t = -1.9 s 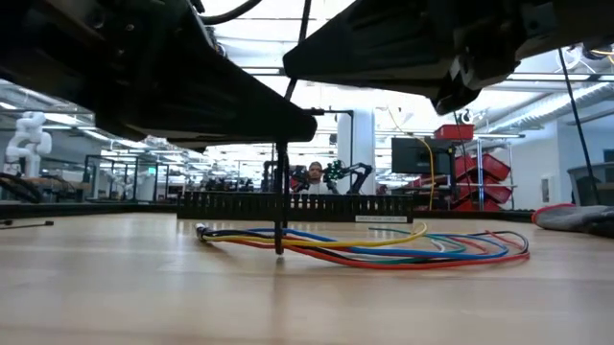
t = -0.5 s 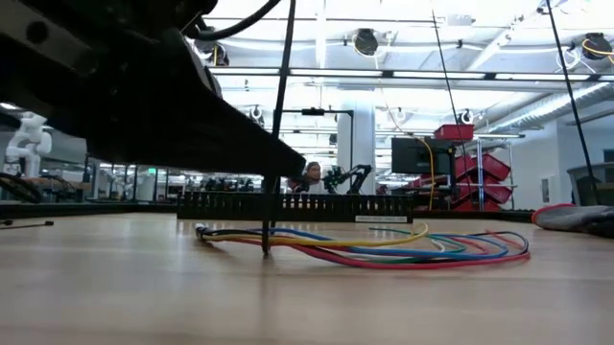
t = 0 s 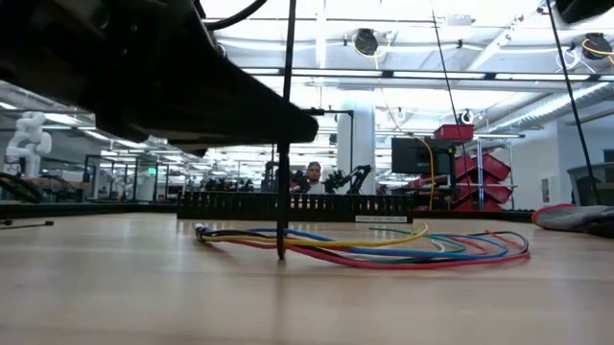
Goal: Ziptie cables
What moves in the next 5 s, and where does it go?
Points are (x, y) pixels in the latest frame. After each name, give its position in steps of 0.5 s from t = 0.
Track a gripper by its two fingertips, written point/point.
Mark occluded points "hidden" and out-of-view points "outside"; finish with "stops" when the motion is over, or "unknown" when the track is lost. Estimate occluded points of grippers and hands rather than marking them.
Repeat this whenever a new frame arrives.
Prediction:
multicolored wire bundle: (369, 248) (369, 248) (369, 248) (367, 247) (358, 245) (350, 250) (350, 251) (350, 251) (341, 245) (334, 245) (328, 252)
black zip tie: (284, 151) (285, 151) (284, 151) (290, 148) (303, 126) (302, 133) (289, 137) (277, 141) (270, 117) (265, 113) (261, 111)
robot's left gripper: (305, 127)/(305, 127) (307, 123)/(307, 123) (306, 126)/(306, 126) (308, 123)/(308, 112) (272, 3)/outside (263, 45)/(242, 37) (267, 60)/(253, 66) (238, 109)/(216, 131) (259, 74)/(235, 89) (288, 88)/(271, 110) (275, 95)/(273, 97)
robot's right gripper: outside (261, 19)/(287, 43) (260, 52)/(260, 52) (268, 57)/(268, 57) (290, 12)/(290, 12) (289, 14)/(289, 14) (271, 24)/(271, 24) (258, 29)/(258, 29) outside outside outside

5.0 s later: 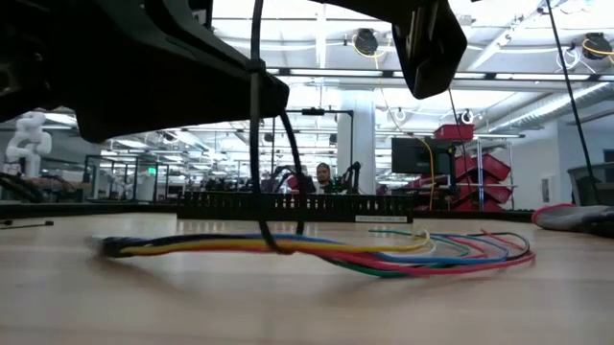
multicolored wire bundle: (328, 252) (310, 256) (302, 258) (302, 259) (305, 260) (307, 261) (307, 263) (307, 263) (307, 263) (307, 263) (316, 259)
black zip tie: (261, 111) (248, 124) (239, 140) (232, 158) (224, 166) (218, 168) (217, 169) (225, 169) (241, 169) (249, 169) (245, 157)
robot's left gripper: (275, 95)/(273, 97) (255, 139)/(255, 140) (224, 192)/(224, 192) (220, 207)/(220, 207) (251, 198)/(227, 227) (244, 151)/(211, 172) (210, 149)/(186, 153) (243, 87)/(231, 53) (275, 106)/(272, 75) (278, 89)/(272, 60) (274, 57)/(263, 3)
robot's right gripper: outside outside outside outside outside (263, 13)/(263, 13) (265, 19)/(265, 19) (265, 15)/(265, 15) (268, 6)/(268, 7) (264, 8)/(264, 8) (275, 10)/(275, 10)

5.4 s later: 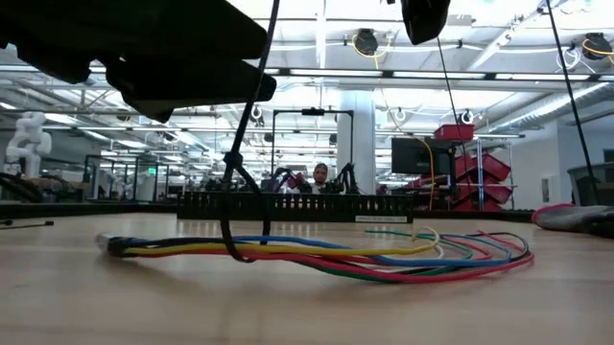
multicolored wire bundle: (324, 256) (324, 257) (319, 251) (314, 243) (320, 245) (326, 247) (327, 250) (328, 253) (328, 256) (328, 256) (332, 243)
black zip tie: (239, 146) (237, 147) (241, 135) (251, 122) (258, 127) (265, 131) (263, 136) (261, 142) (259, 146) (260, 146) (265, 130)
robot's left gripper: (264, 84)/(248, 40) (259, 161)/(249, 157) (260, 125)/(253, 119) (254, 140)/(251, 138) (263, 179)/(262, 179) (257, 197)/(256, 197) (255, 199)/(254, 199) (261, 187)/(260, 187) (264, 181)/(263, 181) (265, 180)/(264, 180) (268, 172)/(267, 172)
robot's right gripper: outside outside outside outside outside outside outside outside (267, 113)/(303, 140) (242, 137)/(259, 146) (242, 118)/(242, 118)

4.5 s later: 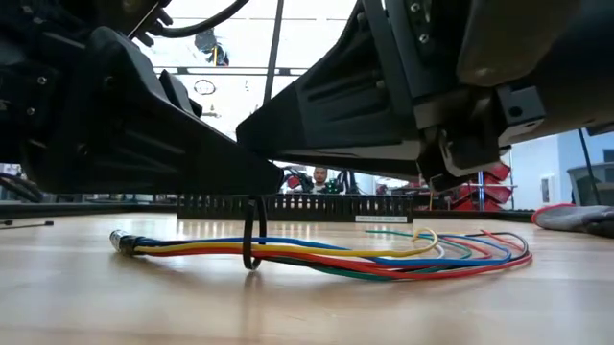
multicolored wire bundle: (328, 256) (332, 243) (337, 230) (333, 232) (326, 239) (327, 241) (344, 240) (351, 250) (353, 245) (336, 223) (325, 231)
black zip tie: (260, 146) (265, 130) (270, 113) (273, 118) (277, 129) (283, 136) (302, 138) (309, 143) (313, 135) (306, 121) (293, 131)
robot's left gripper: (265, 180)/(264, 180) (268, 172)/(267, 172) (271, 169)/(270, 169) (266, 183)/(265, 183) (263, 165)/(260, 164) (266, 169)/(263, 168) (269, 202)/(267, 202) (272, 281)/(271, 283) (273, 280)/(272, 281) (284, 191)/(282, 191) (279, 200)/(250, 197)
robot's right gripper: (242, 137)/(259, 146) (242, 118)/(242, 118) (243, 73)/(243, 73) (266, 61)/(266, 61) (253, 42)/(253, 42) (276, 113)/(276, 113) (290, 114)/(290, 113) (300, 104)/(300, 104) (299, 95)/(299, 95) (296, 79)/(296, 79) (278, 87)/(280, 81)

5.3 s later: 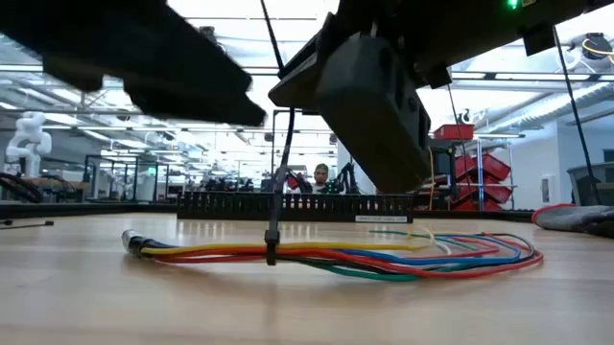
multicolored wire bundle: (338, 258) (338, 259) (338, 259) (338, 259) (338, 259) (339, 258) (337, 246) (341, 236) stops
black zip tie: (287, 149) (278, 149) (292, 176) (292, 176) (292, 185) (284, 224) (253, 233) (245, 224) (247, 221) (248, 218) (249, 217)
robot's left gripper: (255, 118)/(232, 87) (177, 63)/(149, 25) outside (128, 115)/(2, 58) (191, 165)/(131, 155) (208, 256)/(181, 282) (198, 269)/(194, 281) (159, 219)/(158, 227) (101, 73)/(95, 68) (26, 205)/(25, 209) (18, 231)/(17, 236)
robot's right gripper: (274, 94)/(282, 79) (232, 12)/(257, 23) outside outside/(406, 29) (342, 210)/(350, 208) (371, 287)/(373, 279) (317, 260)/(317, 259) (294, 242)/(296, 241) (266, 134)/(285, 139) (331, 3)/(344, 30) (307, 21)/(317, 33)

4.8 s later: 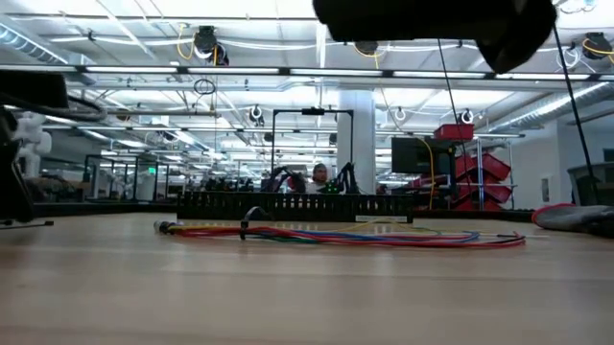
black zip tie: (249, 217) (249, 217) (249, 217) (249, 217) (249, 217) (249, 217) (249, 217) (249, 217) (249, 217) (247, 210) (238, 191)
robot's left gripper: (29, 214)/(29, 218) outside outside (108, 88)/(107, 89) (160, 147)/(160, 149) (207, 146)/(207, 148) (216, 141)/(219, 148) (236, 187)/(237, 195) (234, 187)/(235, 195) (227, 197)/(228, 203) (184, 221)/(179, 224)
robot's right gripper: (319, 10)/(329, 27) (322, 6)/(330, 20) outside/(334, 14) (356, 31)/(361, 30) (365, 161)/(368, 157) (386, 182)/(387, 177) (388, 172)/(390, 172) (379, 182)/(378, 180) (381, 189)/(381, 187) (396, 216)/(396, 216) (423, 215)/(423, 215)

